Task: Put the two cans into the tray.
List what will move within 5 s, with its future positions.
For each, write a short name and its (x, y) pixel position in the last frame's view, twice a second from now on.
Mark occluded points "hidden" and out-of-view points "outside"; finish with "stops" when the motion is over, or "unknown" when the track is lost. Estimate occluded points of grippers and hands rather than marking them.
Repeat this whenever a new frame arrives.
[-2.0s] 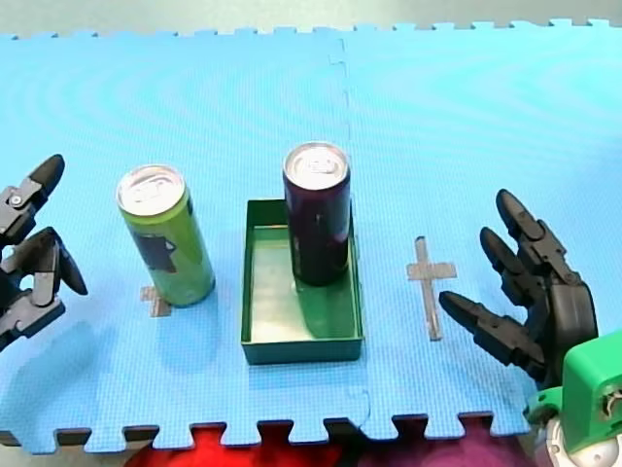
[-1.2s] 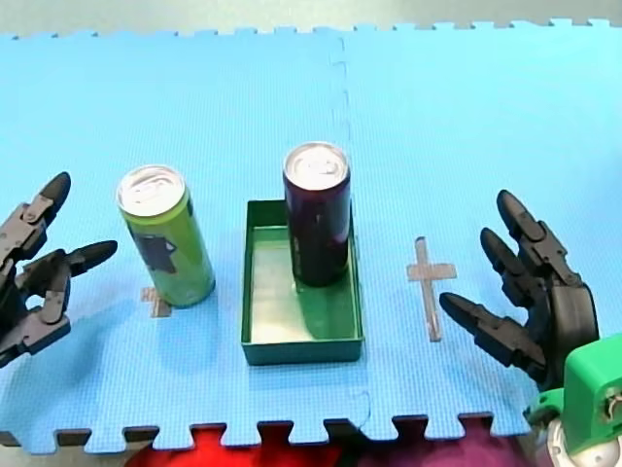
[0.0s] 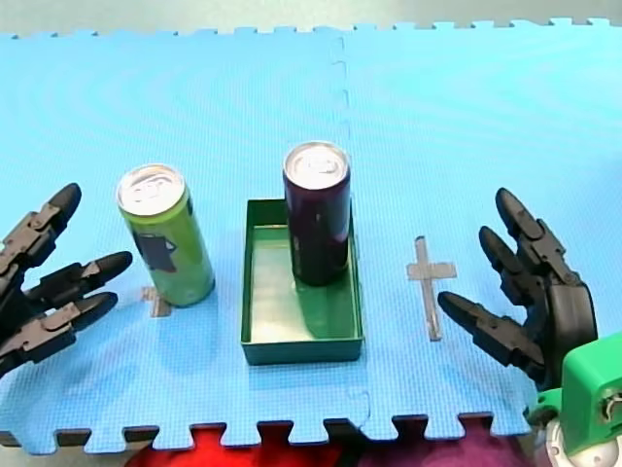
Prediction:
robot's left hand: (105, 280) (112, 286) (114, 291) (113, 308) (105, 287) (110, 286) (104, 282) (102, 277) (101, 271) (96, 264) (108, 257)

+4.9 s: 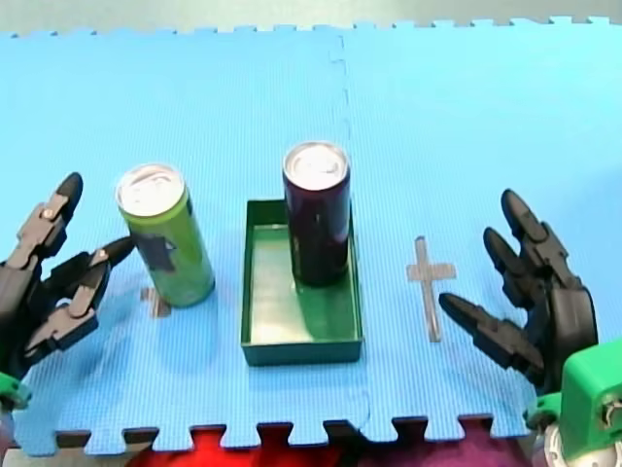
robot's left hand: (106, 256) (95, 273) (59, 257) (56, 252) (70, 237) (111, 245) (105, 250) (105, 250) (110, 253) (113, 255) (115, 257)

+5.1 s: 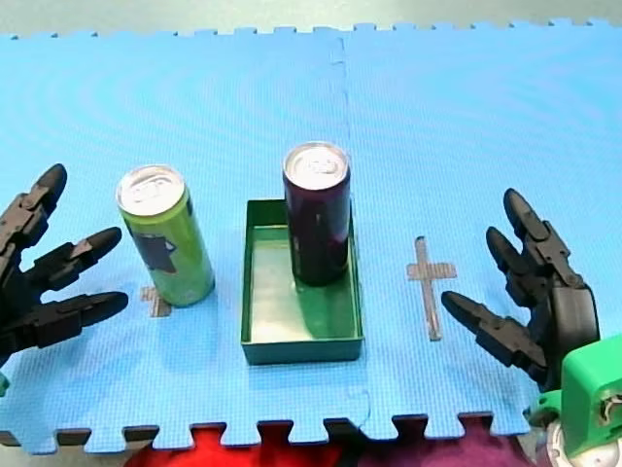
green can: (167, 236) (167, 236) (167, 236) (167, 236) (169, 236) (173, 236) (178, 237) (187, 241) (184, 241) stops
robot's left hand: (117, 260) (128, 276) (133, 282) (136, 277) (141, 267) (154, 253) (166, 247) (177, 250) (176, 251) (182, 227) (184, 226)

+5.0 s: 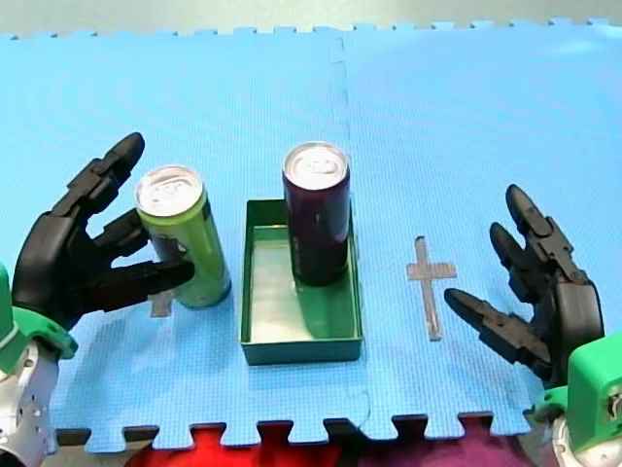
green can: (184, 236) (169, 239) (163, 236) (161, 234) (133, 229) (128, 225) (142, 185) (152, 154) (179, 144) (203, 184) (233, 214)
robot's left hand: (184, 227) (175, 234) (165, 230) (163, 230) (146, 230) (141, 230) (158, 187) (168, 161) (194, 149) (222, 189) (255, 216)
robot's right hand: (464, 250) (464, 251) (464, 251) (463, 252) (462, 253) (462, 254) (457, 254) (438, 259) (425, 256) (430, 254) (433, 251)

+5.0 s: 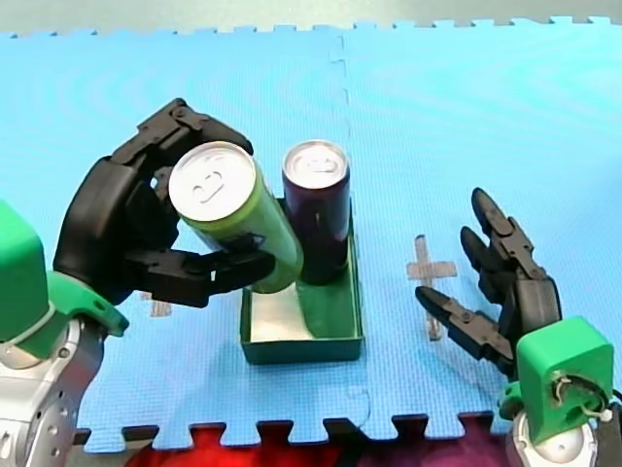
green can: (235, 216) (252, 230) (250, 234) (252, 241) (254, 242) (257, 247) (259, 264) (262, 272) (264, 275) (264, 274) (266, 269)
robot's left hand: (256, 217) (274, 230) (273, 235) (270, 242) (272, 245) (274, 246) (274, 261) (272, 276) stops

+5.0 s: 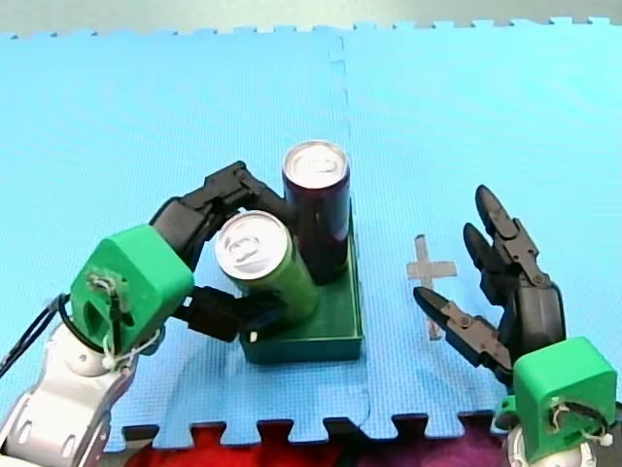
green can: (266, 269) (262, 267) (261, 270) (259, 277) (259, 276) (261, 273) (259, 294) (259, 291) (263, 281) (267, 263) (271, 253)
robot's left hand: (274, 273) (272, 273) (271, 279) (267, 282) (267, 283) (269, 281) (249, 274) (249, 271) (253, 267) (246, 233) (264, 248)

